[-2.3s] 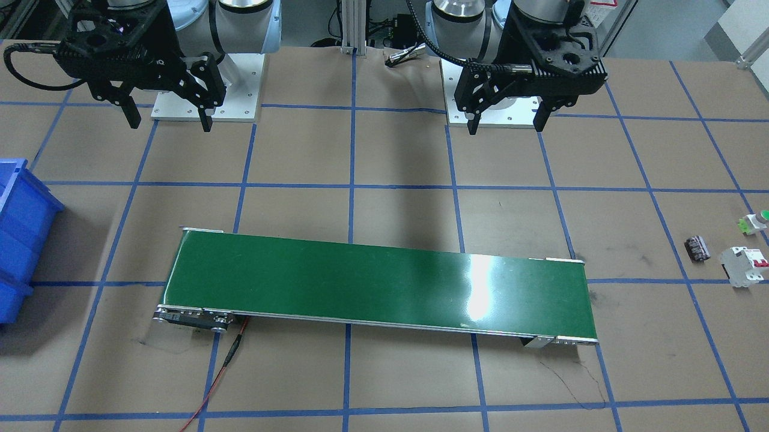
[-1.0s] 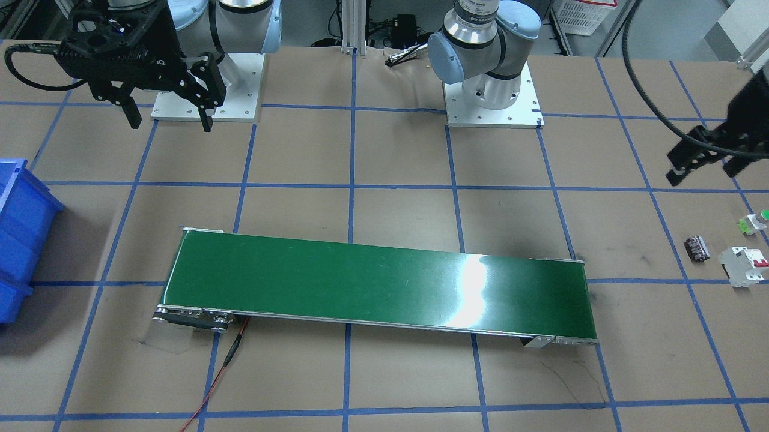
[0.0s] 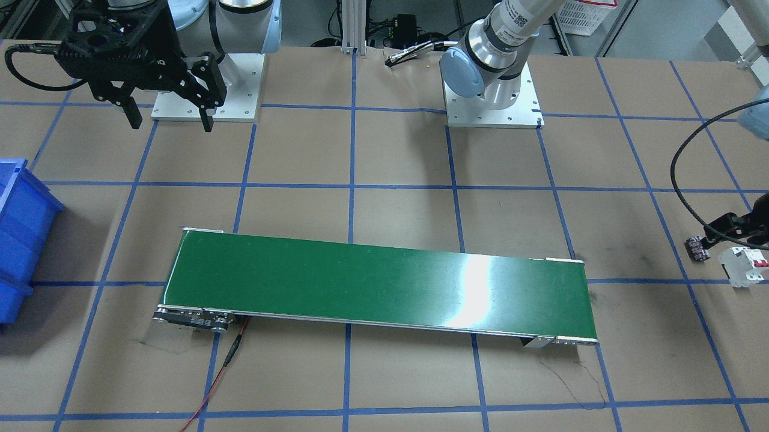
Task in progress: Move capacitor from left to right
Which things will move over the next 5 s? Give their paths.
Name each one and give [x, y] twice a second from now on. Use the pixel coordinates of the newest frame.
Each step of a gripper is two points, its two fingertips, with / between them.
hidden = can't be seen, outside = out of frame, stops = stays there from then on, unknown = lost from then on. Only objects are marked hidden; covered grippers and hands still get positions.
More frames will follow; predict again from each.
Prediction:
dark cylindrical capacitor: [697, 248] [697, 248] [697, 248] [696, 248] [695, 248] [694, 248] [677, 251] [659, 254] [640, 256] [611, 268] [581, 280]
robot's left gripper: [736, 249]/[694, 249] [720, 257]/[682, 257] [707, 257]/[671, 257] [709, 254]/[673, 255] [696, 253]/[667, 252] [688, 253]/[671, 252] [687, 247]/[674, 246] [683, 248]/[669, 247] [637, 261]/[621, 260] [581, 268]/[564, 268] [561, 283]/[545, 282]

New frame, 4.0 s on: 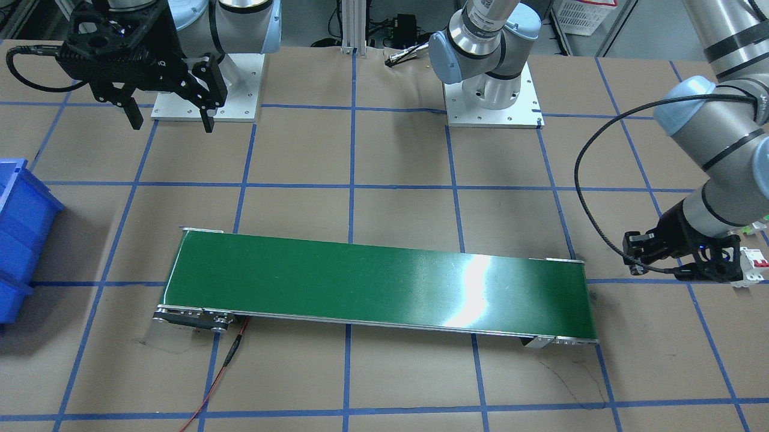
dark cylindrical capacitor: [638, 257] [608, 269] [578, 281] [556, 290] [550, 294] [544, 298] [528, 299] [506, 298] [492, 298] [466, 296] [443, 293]
robot's left gripper: [631, 262]/[615, 262] [577, 269]/[561, 269] [561, 285]/[545, 284] [555, 293]/[539, 292] [555, 297]/[538, 296] [552, 299]/[533, 298] [549, 291]/[503, 290] [541, 239]/[490, 238] [551, 162]/[494, 161] [560, 156]/[500, 155] [560, 154]/[500, 152]
robot's right gripper: [208, 130]/[142, 127] [209, 130]/[143, 127] [209, 130]/[143, 128] [209, 132]/[143, 129] [209, 132]/[143, 129] [209, 133]/[143, 130] [208, 133]/[142, 130] [205, 140]/[139, 137] [209, 176]/[146, 176] [211, 225]/[151, 224] [216, 247]/[158, 245]

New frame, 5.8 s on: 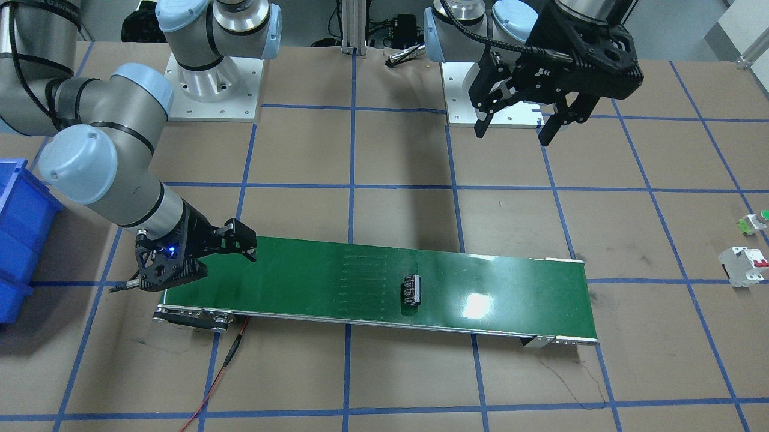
dark cylindrical capacitor: [411, 290] [387, 288] [363, 285] [337, 284] [312, 282] [288, 280] [265, 279] [243, 278] [188, 269] [130, 258] [82, 250]
robot's right gripper: [255, 255]/[212, 270] [248, 257]/[206, 268] [247, 267]/[204, 273] [244, 269]/[201, 275] [245, 268]/[201, 278] [246, 268]/[202, 281] [254, 274]/[211, 281] [260, 277]/[219, 280] [245, 279]/[219, 280] [206, 279]/[188, 279] [73, 256]/[50, 259]

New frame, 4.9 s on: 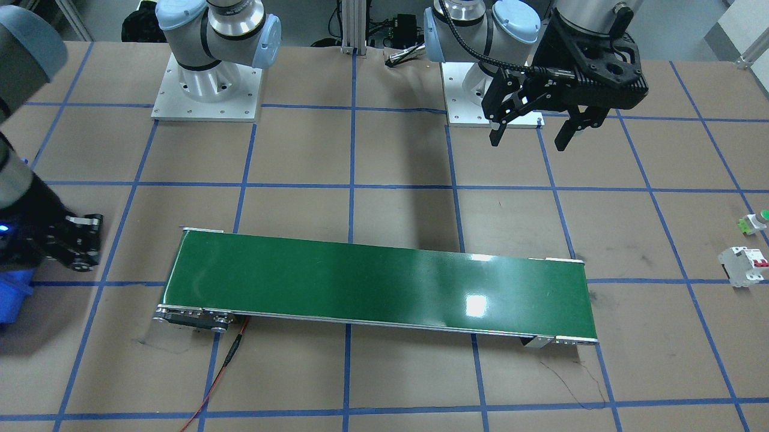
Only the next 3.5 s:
robot's right gripper: [103, 261]/[82, 263] outside outside outside outside [89, 176]/[22, 190] [220, 150]/[154, 157] [250, 143]/[185, 150]

